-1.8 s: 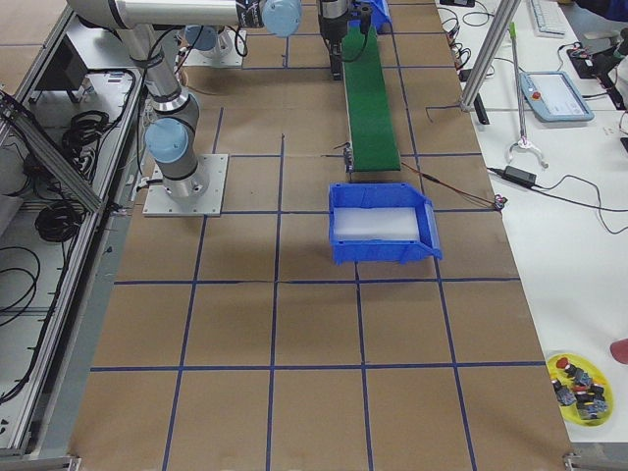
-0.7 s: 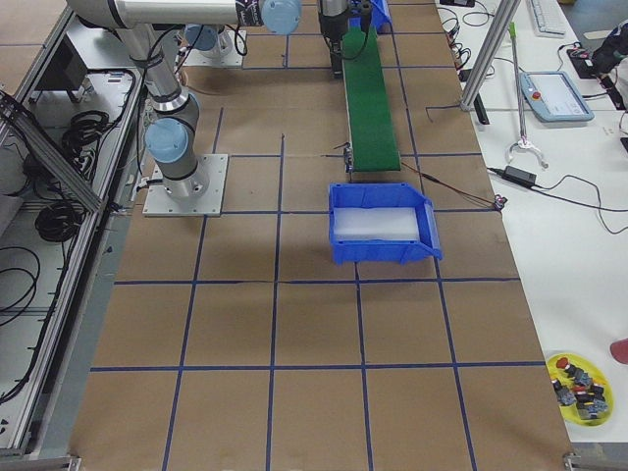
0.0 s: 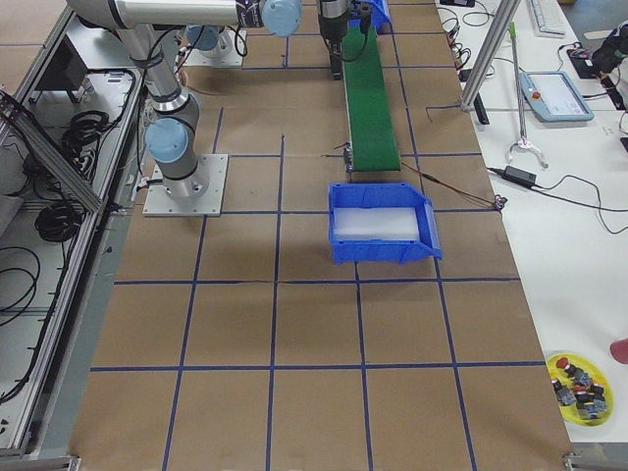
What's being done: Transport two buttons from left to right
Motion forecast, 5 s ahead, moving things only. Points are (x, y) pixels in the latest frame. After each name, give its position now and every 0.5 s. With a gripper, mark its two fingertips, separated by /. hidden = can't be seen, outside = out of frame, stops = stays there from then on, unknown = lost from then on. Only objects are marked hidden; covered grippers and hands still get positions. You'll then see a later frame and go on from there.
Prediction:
robot's left gripper: outside outside outside outside outside outside (340, 2)/(340, 11) (339, 7)/(339, 16) (338, 9)/(338, 18) (339, 10)/(339, 14) outside

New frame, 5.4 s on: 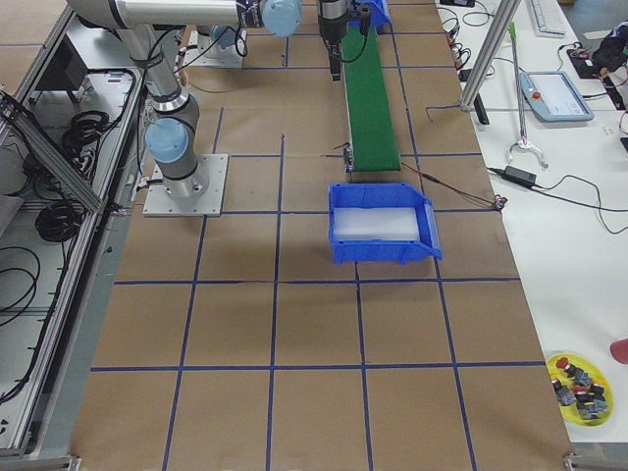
robot's left gripper: outside outside (363, 2)/(364, 7) (362, 25)/(363, 30) (363, 38)/(364, 44) (365, 32)/(367, 42) (368, 6)/(372, 18) outside/(374, 4) outside outside outside

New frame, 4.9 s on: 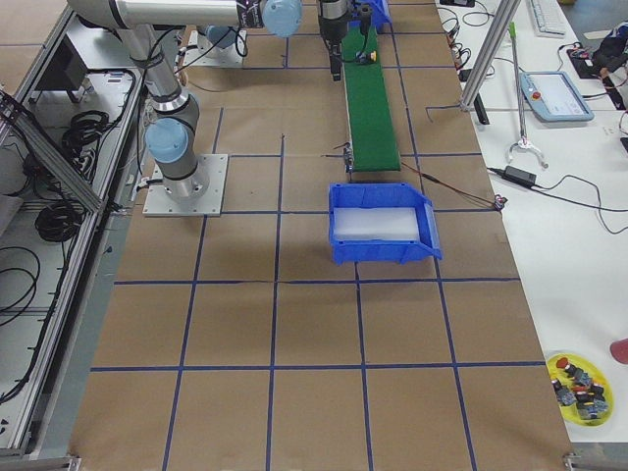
yellow-capped push button: (366, 58) (366, 61) (367, 64) (367, 67) (368, 69) (368, 72) (368, 74) (369, 77) (369, 80) (370, 83) (370, 86)
robot's left gripper: outside outside/(367, 5) (362, 4)/(363, 14) (359, 7)/(360, 17) (361, 8)/(362, 12) outside outside outside outside (364, 9)/(363, 13) (362, 26)/(362, 31)

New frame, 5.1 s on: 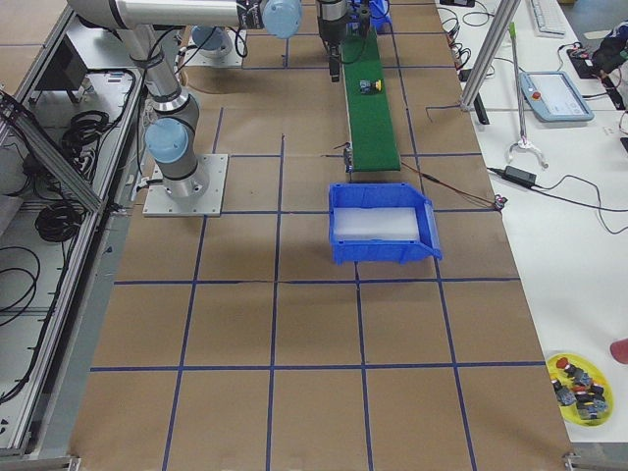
yellow-capped push button: (370, 86) (370, 90) (371, 93) (372, 96) (373, 100) (373, 103) (373, 106) (374, 111) (374, 115) (375, 118) (376, 122)
robot's left gripper: (362, 27)/(361, 32) (361, 29)/(360, 34) (364, 21)/(364, 31) outside/(369, 11) outside/(364, 2) outside/(344, 5) outside/(342, 2) stops
robot's right gripper: (336, 60)/(336, 81) (336, 60)/(336, 81) (336, 60)/(336, 81) (337, 65)/(337, 86) (342, 79)/(342, 99) (351, 84)/(351, 105) (359, 88)/(359, 108) (365, 92)/(365, 112) (366, 95)/(366, 115) (369, 102)/(369, 122) (373, 111)/(374, 130)

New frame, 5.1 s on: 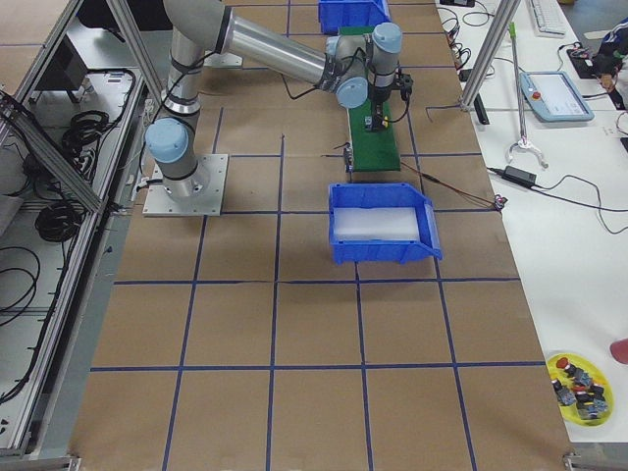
yellow-capped push button: (376, 123) (377, 127) (378, 130) (383, 129) (390, 131) (385, 164) (379, 197) (367, 215) (365, 219) (362, 223) (359, 227)
red-capped push button: hidden hidden hidden hidden hidden hidden (368, 79) (369, 82) (370, 86) (370, 89) (371, 92)
robot's right gripper: (374, 111)/(375, 131) (377, 116)/(377, 135) (375, 123)/(375, 141) (374, 130)/(374, 138) (389, 125)/(389, 135) (393, 160)/(396, 171) (374, 195)/(376, 206) (361, 214)/(362, 225) (355, 223)/(357, 234) (355, 223)/(356, 236) (356, 215)/(359, 240)

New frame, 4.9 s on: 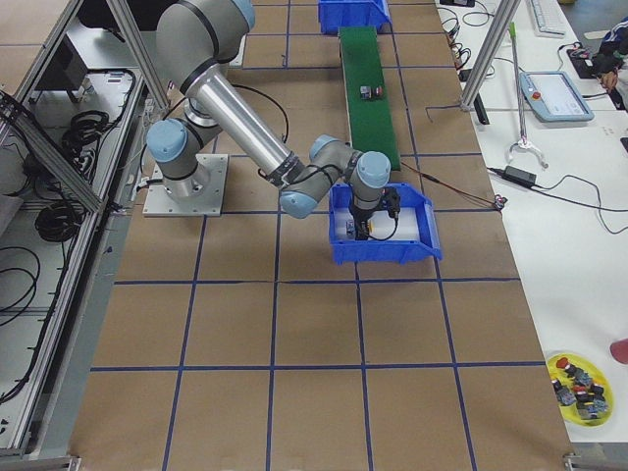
red-capped push button: (371, 92) hidden hidden hidden hidden hidden (374, 116) (375, 121) (376, 125) (376, 129) (377, 133)
robot's right gripper: (355, 215)/(359, 240) (361, 213)/(364, 238) (375, 188)/(379, 213) (378, 131)/(379, 154) (370, 96)/(371, 117) (367, 96)/(368, 116) (371, 103)/(373, 123) (372, 110)/(374, 130) (371, 114)/(373, 134) (373, 120)/(374, 140) (372, 127)/(373, 142)

